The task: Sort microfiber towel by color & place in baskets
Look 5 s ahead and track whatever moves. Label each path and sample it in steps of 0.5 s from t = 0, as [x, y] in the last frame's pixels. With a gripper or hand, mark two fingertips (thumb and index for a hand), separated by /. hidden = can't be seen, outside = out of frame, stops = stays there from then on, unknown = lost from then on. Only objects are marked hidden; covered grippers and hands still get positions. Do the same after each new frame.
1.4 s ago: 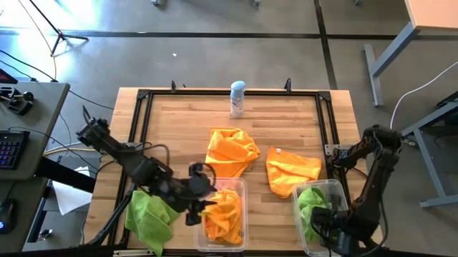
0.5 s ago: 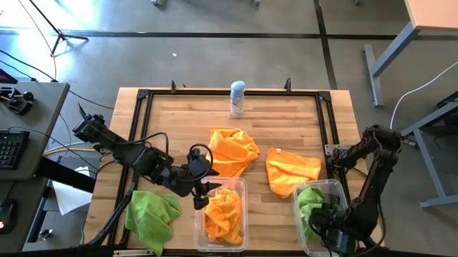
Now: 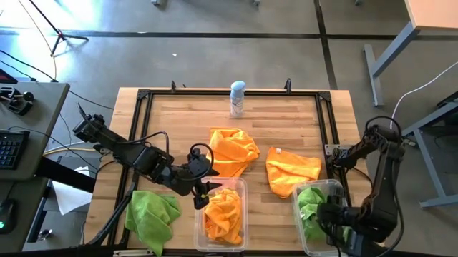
orange microfiber towel: [231, 151] [231, 151] [231, 151] [231, 151] [231, 151] [231, 151] [230, 151] [229, 149] [216, 137] [210, 125] [206, 114]
robot's left gripper: [220, 174]/[222, 184] [220, 173]/[222, 182] [222, 169]/[224, 178] [222, 161]/[225, 170] [216, 138]/[219, 146] [214, 130]/[215, 136] [215, 138]/[217, 144] [216, 135]/[216, 135] [212, 122]/[212, 122] [208, 122]/[208, 122] [197, 99]/[197, 99]
robot's right gripper: [320, 221]/[321, 207] [307, 203]/[309, 196] [288, 186]/[288, 186] [281, 169]/[281, 168] [282, 166]/[282, 165] [281, 161]/[281, 160] [281, 157]/[281, 157] [281, 157]/[281, 156] [281, 158]/[281, 157] [281, 161]/[281, 161] [281, 164]/[282, 164]

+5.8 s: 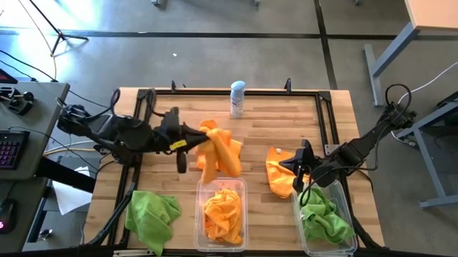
orange microfiber towel: [218, 153] [226, 213] [229, 203] [226, 203] [225, 204] [225, 205] [225, 209] [231, 210] [235, 211] [236, 211] [229, 209]
clear plastic basket: [221, 215] [221, 215] [221, 215] [221, 215] [221, 215] [221, 215] [222, 215] [225, 216] [230, 217] [232, 217] [228, 213]
crumpled orange microfiber towel: [223, 216] [223, 216] [223, 216] [223, 216] [223, 216] [223, 216] [224, 217] [226, 219] [232, 221] [233, 220] [229, 217]
robot's left gripper: [211, 135]/[211, 135] [222, 193]/[222, 193] [222, 199]/[222, 199] [220, 211]/[220, 211] [219, 217]/[219, 217] [215, 223]/[215, 223] [215, 216]/[215, 216] [220, 215]/[220, 215] [225, 208]/[225, 208] [231, 215]/[231, 215] [215, 210]/[215, 210]

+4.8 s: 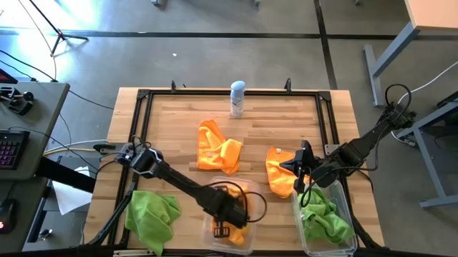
clear plastic basket: [230, 216] [223, 209] stops
robot's left gripper: [223, 214]/[223, 214] [219, 213]/[219, 213] [219, 210]/[220, 216] [219, 200]/[220, 207] [220, 183]/[220, 189] [203, 157]/[203, 160] [180, 158]/[180, 159] [174, 163]/[175, 164] [173, 170]/[173, 171] [169, 189]/[170, 189] [172, 201]/[174, 208]
robot's right gripper: [280, 165]/[280, 165] [280, 165]/[280, 165] [280, 165]/[280, 165] [280, 165]/[280, 165] [280, 165]/[280, 165] [278, 157]/[278, 157] [276, 147]/[276, 147] [275, 145]/[275, 145] [274, 157]/[274, 157] stops

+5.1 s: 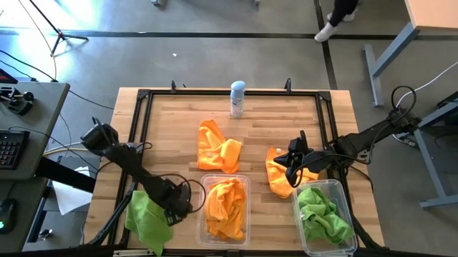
green microfiber towel: [152, 218] [150, 218] [159, 193] [166, 169] [170, 149] [179, 132] [213, 127] [219, 126] [225, 124] [255, 125] [295, 175]
human hand on the left: outside outside outside outside outside outside [356, 53]/[351, 61] [364, 46]/[361, 52] [317, 46]/[316, 55] outside outside
human hand on the right: outside outside outside [440, 8]/[449, 13] outside outside outside outside outside [453, 13]/[456, 20] outside
robot's left gripper: [170, 202]/[172, 210] [164, 205]/[164, 205] [157, 180]/[157, 180] [161, 162]/[161, 162] [161, 139]/[161, 139] [170, 116]/[170, 116] [209, 111]/[209, 111] [225, 110]/[225, 110] [222, 105]/[223, 110] [205, 115]/[207, 125] [202, 129]/[204, 137]
robot's right gripper: [274, 160]/[274, 160] [274, 160]/[274, 160] [274, 160]/[274, 160] [274, 160]/[274, 160] [274, 160]/[274, 160] [264, 138]/[264, 138] [235, 126]/[240, 116] [217, 125]/[225, 111] [226, 120]/[226, 118] [254, 120]/[254, 120] [298, 172]/[298, 172]

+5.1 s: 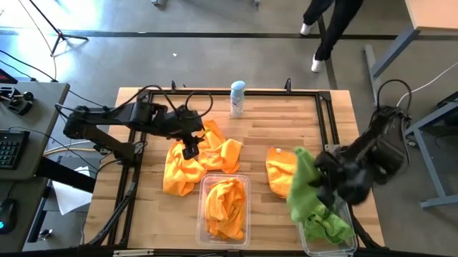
green microfiber towel: [303, 187] [309, 210] [311, 208] [314, 210] [317, 211] [319, 208] [319, 206] stops
clear plastic basket: [324, 218] [324, 218] [324, 218] [324, 219] [324, 219] [325, 216] [322, 211] stops
robot's right gripper: [309, 183]/[309, 183] [329, 213]/[329, 213] [324, 224]/[324, 224] [318, 223]/[318, 223] [314, 227]/[314, 227] [318, 232]/[319, 226] [322, 226]/[326, 219] [330, 218]/[332, 215] [316, 208]/[317, 206] [315, 209]/[315, 207] [325, 208]/[328, 201]

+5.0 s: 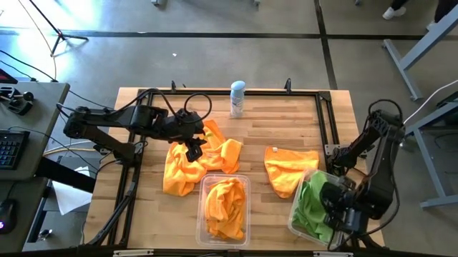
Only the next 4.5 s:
orange microfiber towel: [181, 171] [181, 171] [181, 171] [181, 173] [180, 175] [179, 167] [188, 164] [215, 168] [230, 192] [231, 206]
robot's left gripper: [203, 133]/[206, 141] [202, 134]/[205, 143] [191, 145]/[194, 153] [180, 160]/[183, 166] [174, 167]/[178, 172] [174, 168]/[174, 168] [181, 156]/[181, 156] [205, 166]/[205, 166] [223, 193]/[223, 193] [227, 205]/[227, 205]
robot's right gripper: [325, 208]/[328, 201] [322, 205]/[326, 195] [309, 193]/[314, 185] [298, 179]/[304, 173] [289, 161]/[295, 155] [285, 151]/[286, 150] [278, 154]/[278, 154] [284, 148]/[284, 148] [284, 152]/[284, 152] [284, 155]/[284, 155]

